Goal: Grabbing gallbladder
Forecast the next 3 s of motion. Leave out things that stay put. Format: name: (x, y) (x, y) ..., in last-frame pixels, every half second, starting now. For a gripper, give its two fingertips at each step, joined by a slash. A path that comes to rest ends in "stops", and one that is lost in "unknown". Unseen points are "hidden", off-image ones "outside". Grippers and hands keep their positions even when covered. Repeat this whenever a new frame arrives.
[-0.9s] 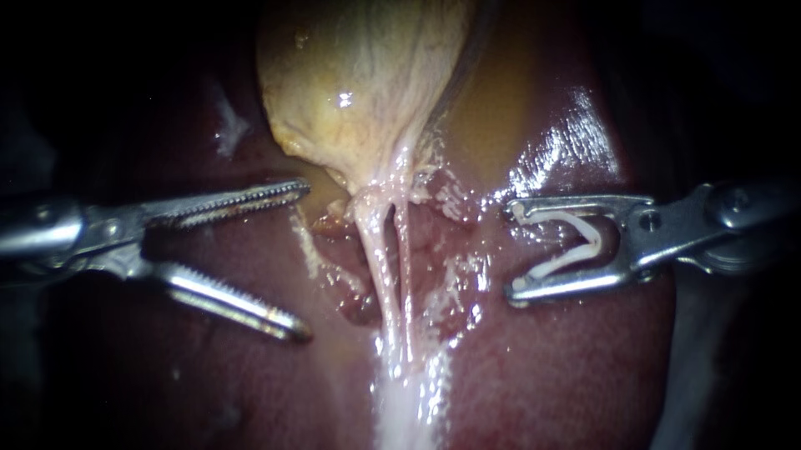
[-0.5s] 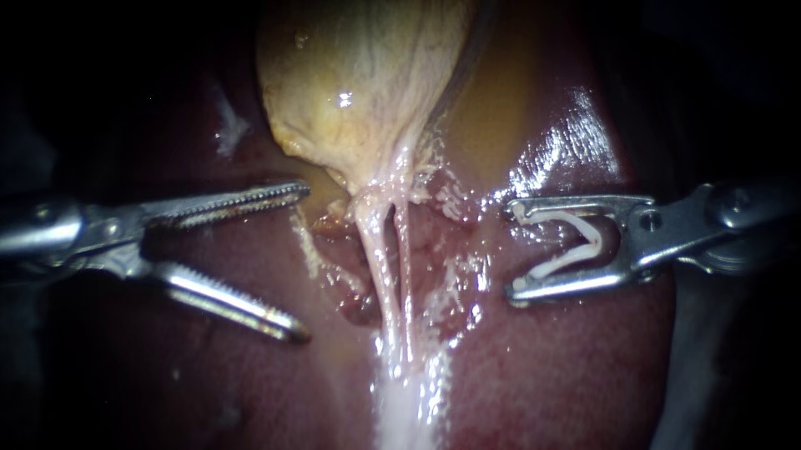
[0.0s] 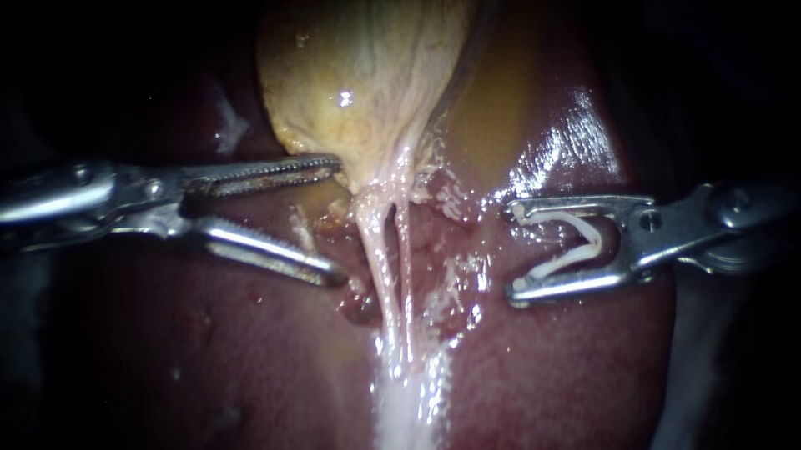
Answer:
left gripper: (339, 164)/(345, 279) (374, 179)/(380, 251) (373, 182)/(378, 231) (370, 190)/(375, 209) (364, 189)/(369, 201) (348, 180)/(353, 192) (329, 170)/(334, 182)

